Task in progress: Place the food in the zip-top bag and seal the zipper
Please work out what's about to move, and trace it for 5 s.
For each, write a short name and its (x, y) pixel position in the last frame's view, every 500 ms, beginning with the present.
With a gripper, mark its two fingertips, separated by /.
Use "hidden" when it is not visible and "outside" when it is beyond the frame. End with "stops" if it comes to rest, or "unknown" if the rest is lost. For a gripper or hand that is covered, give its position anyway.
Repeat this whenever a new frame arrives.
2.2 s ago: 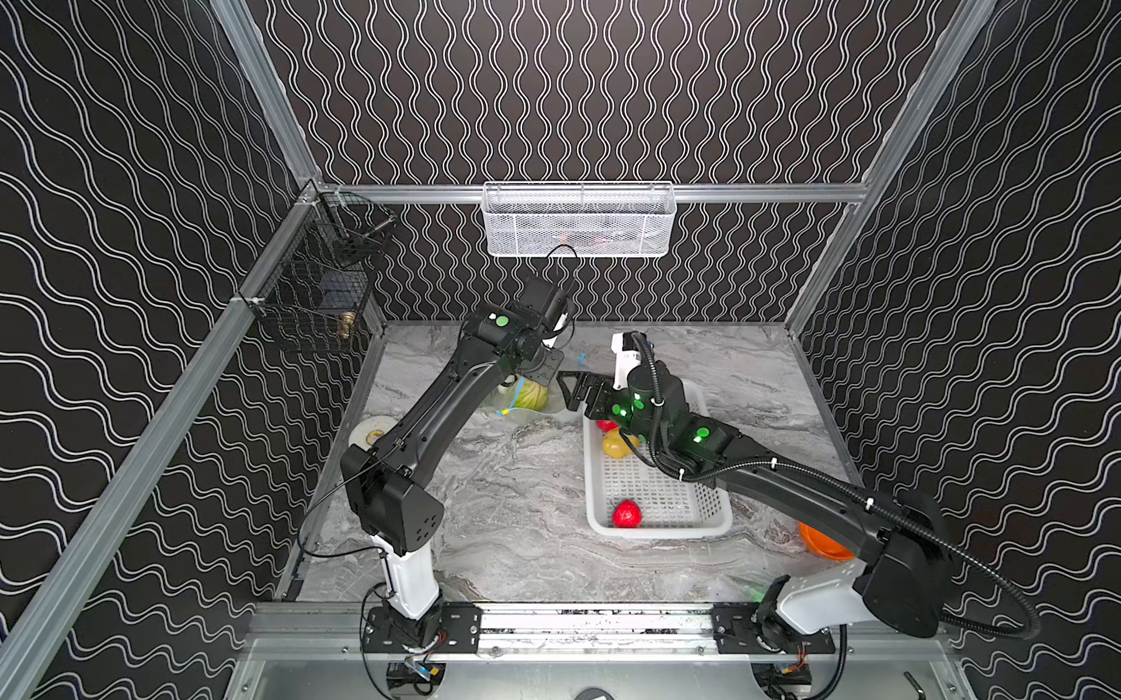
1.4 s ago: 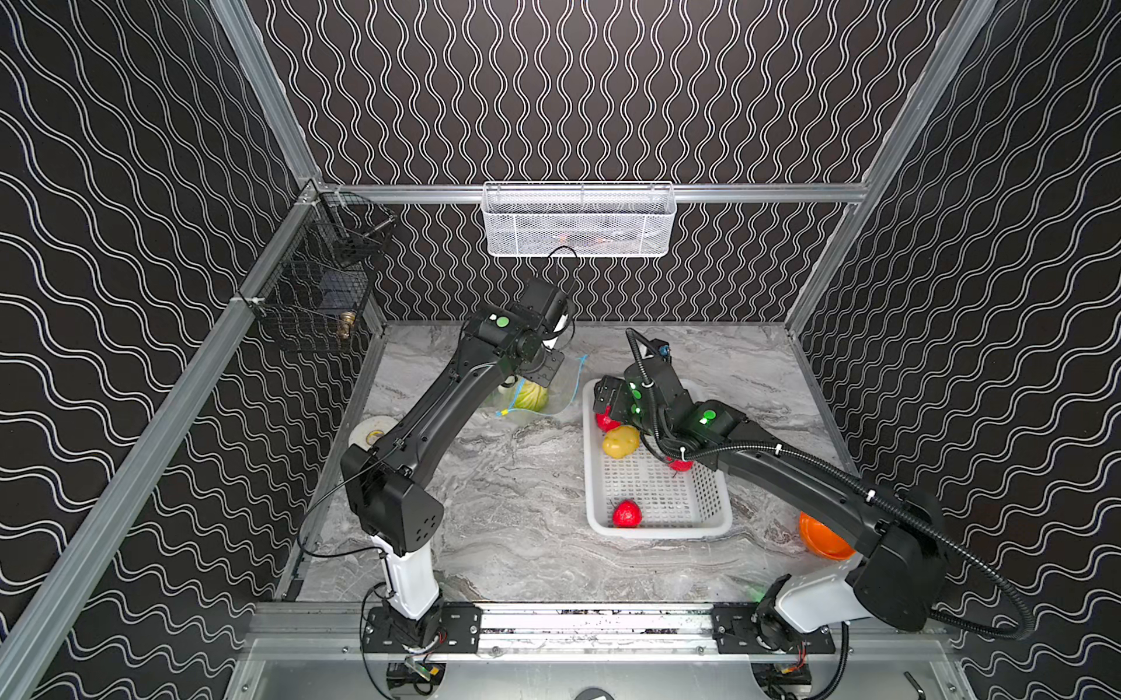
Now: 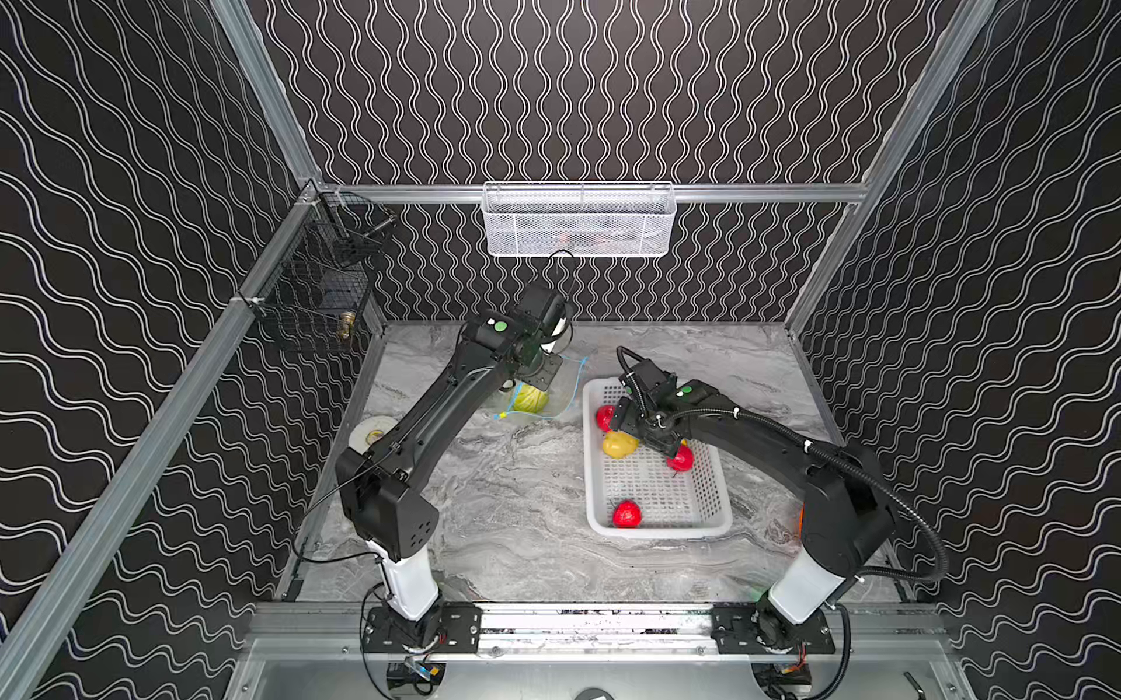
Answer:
yellow potato: (620, 443) (620, 443) (618, 445) (618, 447) (618, 449) (618, 452) (618, 453) (618, 444) (619, 433) (616, 422) (609, 412)
robot's right gripper: (617, 424)/(656, 441) (614, 433)/(652, 449) (607, 431)/(641, 447) (609, 438)/(638, 451) (611, 435)/(634, 446) (606, 441)/(633, 453) (606, 441)/(631, 451) (605, 430)/(630, 441) (606, 418)/(630, 430) (607, 402)/(630, 415) (598, 390)/(620, 402)

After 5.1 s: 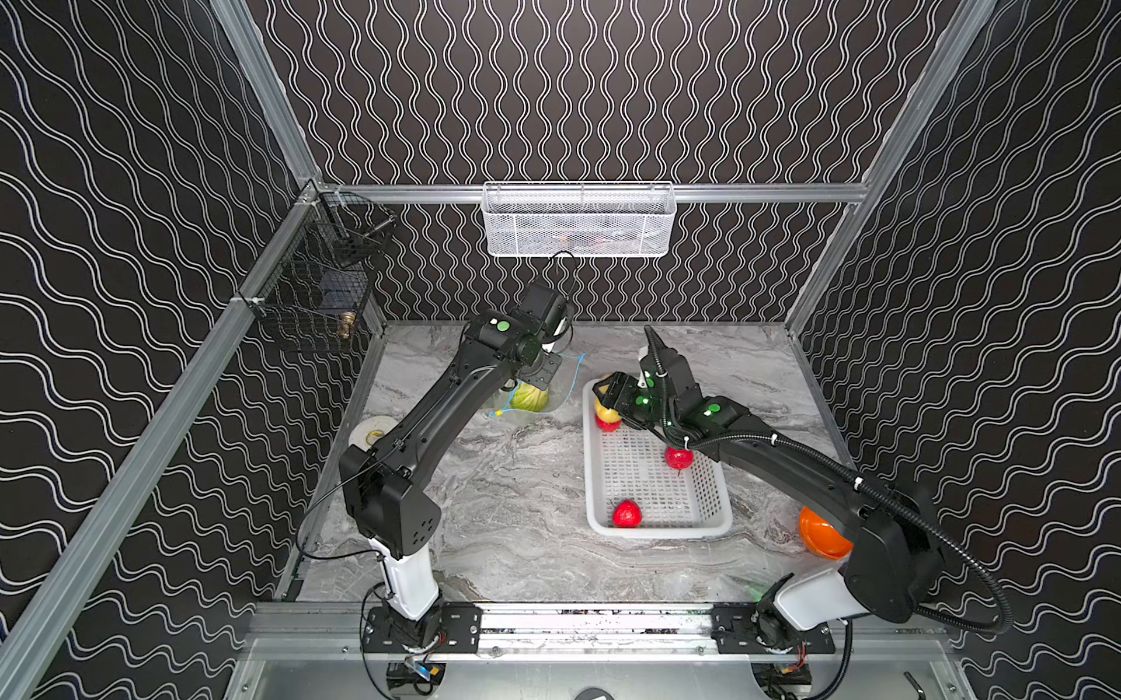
yellow potato: (608, 409) (587, 402) (571, 402) (555, 401) (543, 398) (540, 406) stops
robot's right gripper: (595, 388)/(617, 399) (573, 383)/(594, 393) (551, 380)/(571, 391) (540, 380)/(561, 391) (532, 378)/(552, 389) (526, 372)/(551, 386) (535, 373)/(559, 386) (554, 379)/(584, 394) (564, 378)/(598, 392) (593, 384)/(634, 397) (604, 397)/(646, 409)

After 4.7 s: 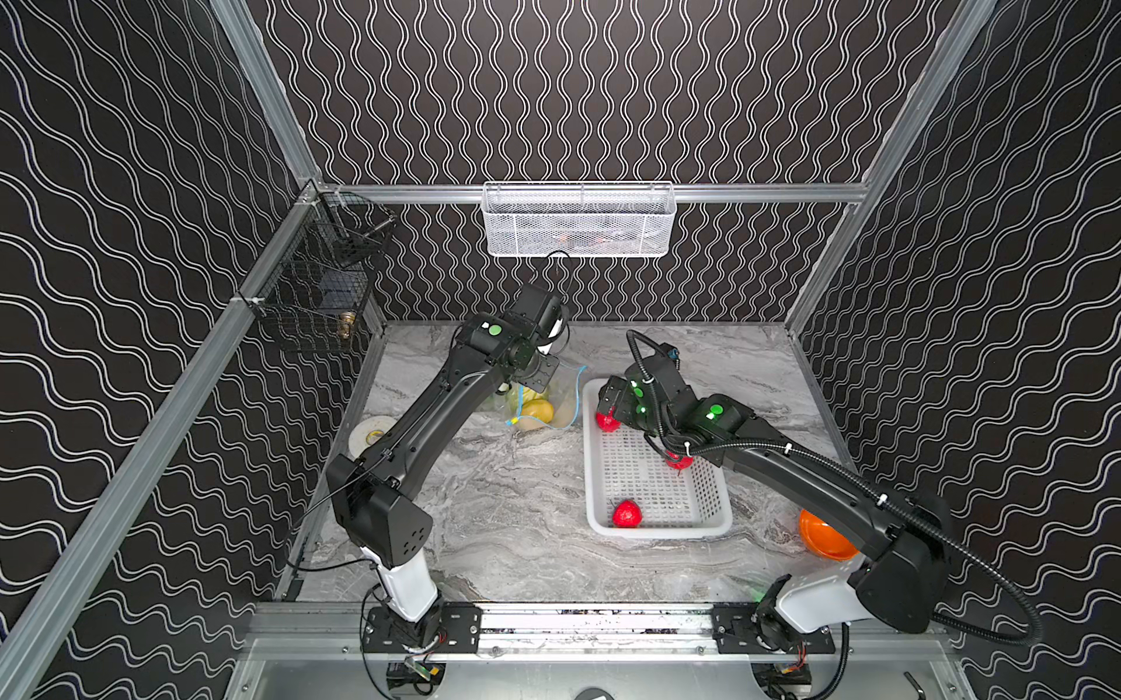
red tomato: (627, 514) (627, 514) (627, 514) (627, 514) (627, 514) (627, 514) (627, 514) (624, 503) (625, 476) (626, 450) (614, 425)
robot's right gripper: (601, 393)/(643, 407) (603, 401)/(647, 411) (607, 433)/(652, 440) (610, 455)/(655, 461) (610, 482)/(654, 487) (606, 507)/(647, 508) (614, 514)/(644, 514) (613, 502)/(636, 503) (615, 473)/(637, 476) (618, 446)/(639, 452) (607, 420)/(626, 426)

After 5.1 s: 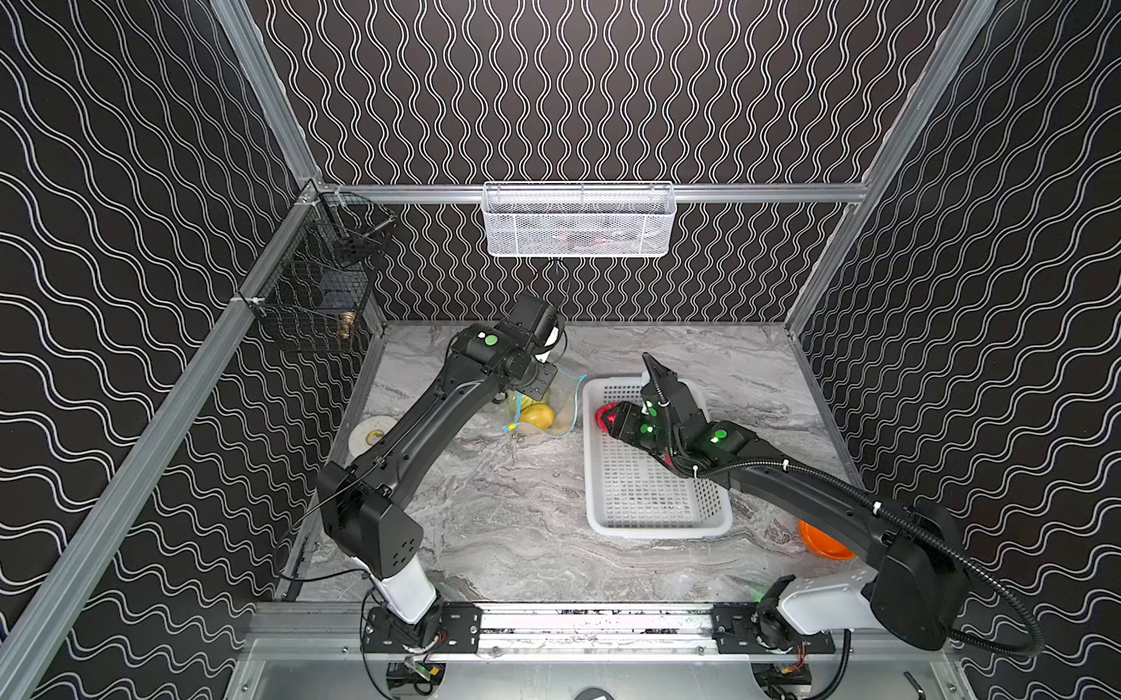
red tomato: (611, 420) (588, 412) (565, 404) (551, 397) (541, 397) (550, 415) stops
robot's right gripper: (604, 416)/(623, 423) (589, 411)/(606, 417) (558, 403)/(574, 407) (539, 396)/(556, 399) (526, 389)/(552, 394) (533, 385)/(566, 392) (542, 382)/(577, 388) (560, 384)/(596, 392) (579, 392)/(617, 400) (600, 400)/(640, 411) (613, 409)/(655, 419)

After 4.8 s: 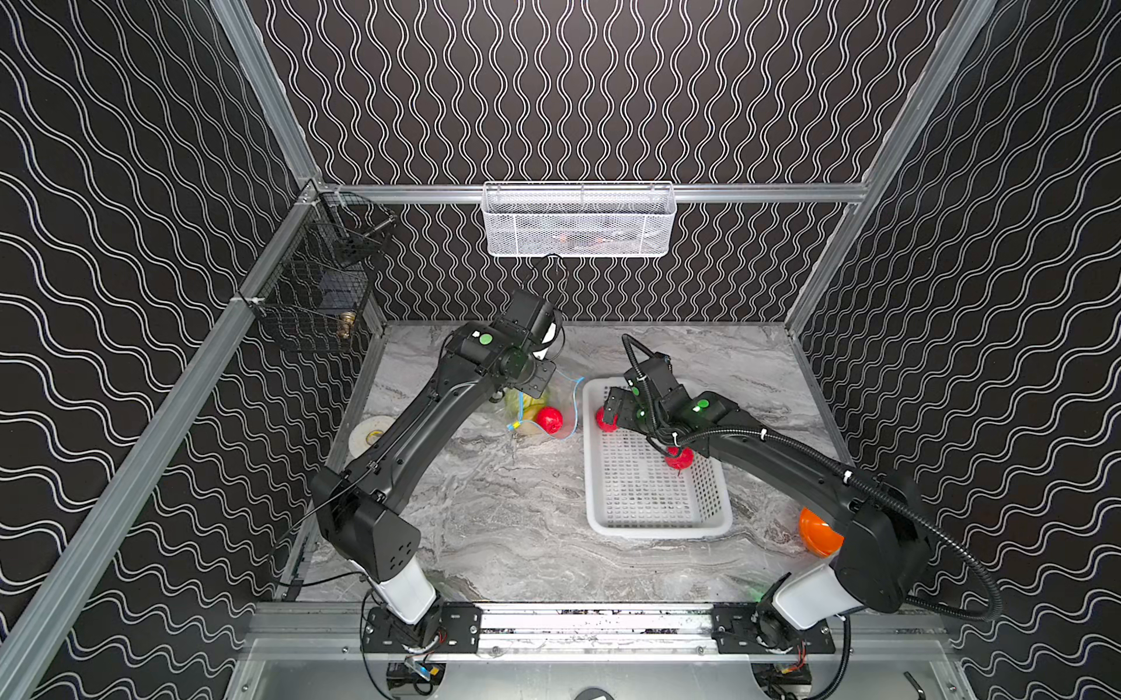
robot's right gripper: (607, 406)/(648, 416) (622, 415)/(666, 424) (634, 430)/(678, 438) (647, 442)/(692, 450) (652, 445)/(695, 453) (652, 449)/(690, 454) (654, 452)/(693, 456) (656, 454)/(689, 457) (658, 456)/(682, 458) (645, 440)/(668, 442) (642, 414)/(665, 417)

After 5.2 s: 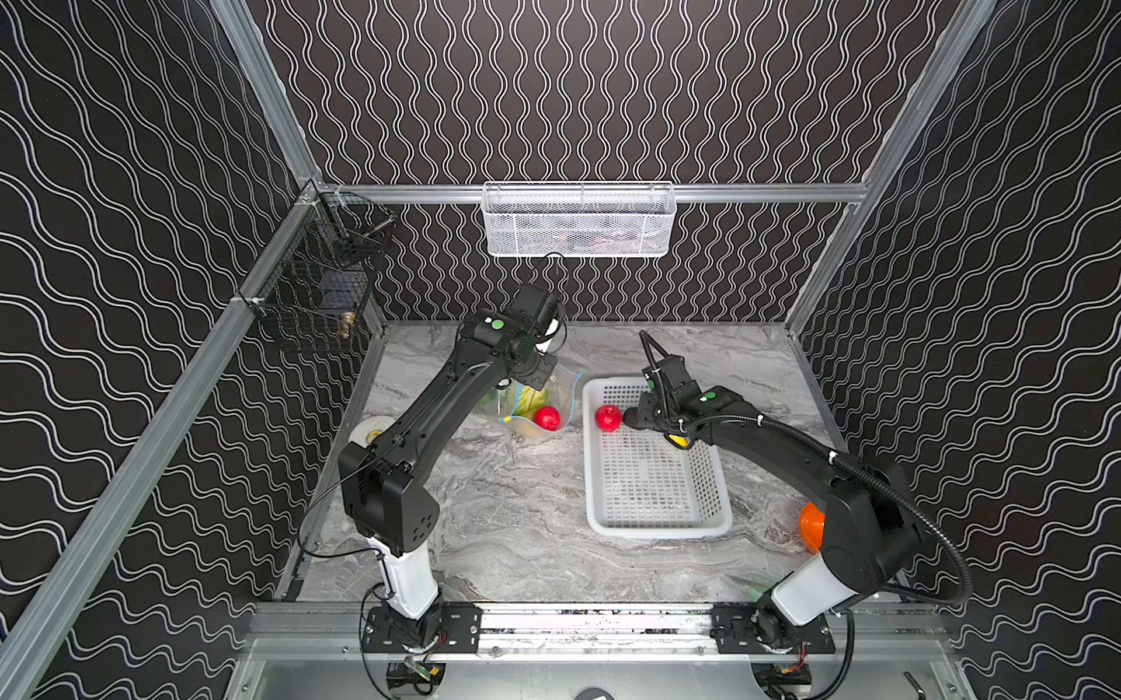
red tomato: hidden (643, 392) (639, 383) (622, 378) (585, 381) (570, 385) (555, 388) (547, 388) (538, 387) (529, 394) (522, 404)
robot's right gripper: (641, 412)/(664, 416) (634, 395)/(656, 402) (631, 387)/(651, 393) (610, 382)/(629, 386) (575, 387)/(593, 389) (558, 391)/(575, 392) (544, 392)/(561, 393) (534, 395)/(550, 395) (517, 380)/(547, 383) (530, 377)/(562, 381) (548, 379)/(582, 382)

